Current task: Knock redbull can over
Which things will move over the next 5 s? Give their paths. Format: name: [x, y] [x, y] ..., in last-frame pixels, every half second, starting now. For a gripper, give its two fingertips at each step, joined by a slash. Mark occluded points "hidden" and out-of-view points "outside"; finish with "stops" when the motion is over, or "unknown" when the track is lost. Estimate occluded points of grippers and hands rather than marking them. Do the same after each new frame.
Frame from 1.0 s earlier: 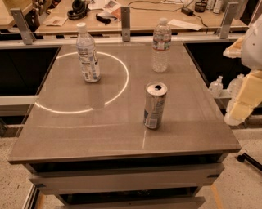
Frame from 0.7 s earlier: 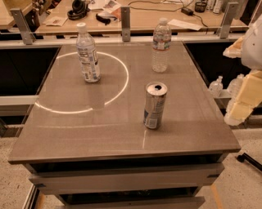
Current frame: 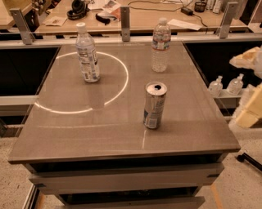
robot gripper: [231, 62]/[232, 127] [229, 72]/[229, 136] [213, 76]/[217, 138] [207, 76]/[209, 139] [202, 77]/[202, 139] [195, 79]/[193, 139] [184, 81]/[179, 137] [173, 83]/[168, 135] [163, 83]/[160, 133] [153, 82]/[153, 129] [146, 86]/[146, 120]

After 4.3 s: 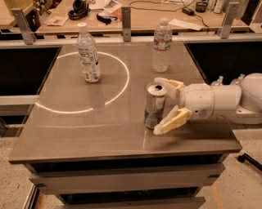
silver and blue Red Bull can: [155, 106] [153, 104] [151, 102] [150, 95] [149, 79] [150, 75] [154, 89] [159, 102] [161, 111] [162, 117] [163, 120]
robot gripper: [156, 80]/[156, 131] [148, 85]/[148, 123] [141, 89]/[141, 114] [135, 87]/[135, 103] [133, 76]/[136, 93] [134, 74]/[141, 92] [140, 88]/[150, 104] [145, 102]/[160, 116] [148, 111]/[165, 123] [149, 118]/[167, 129] [149, 121]/[168, 132]

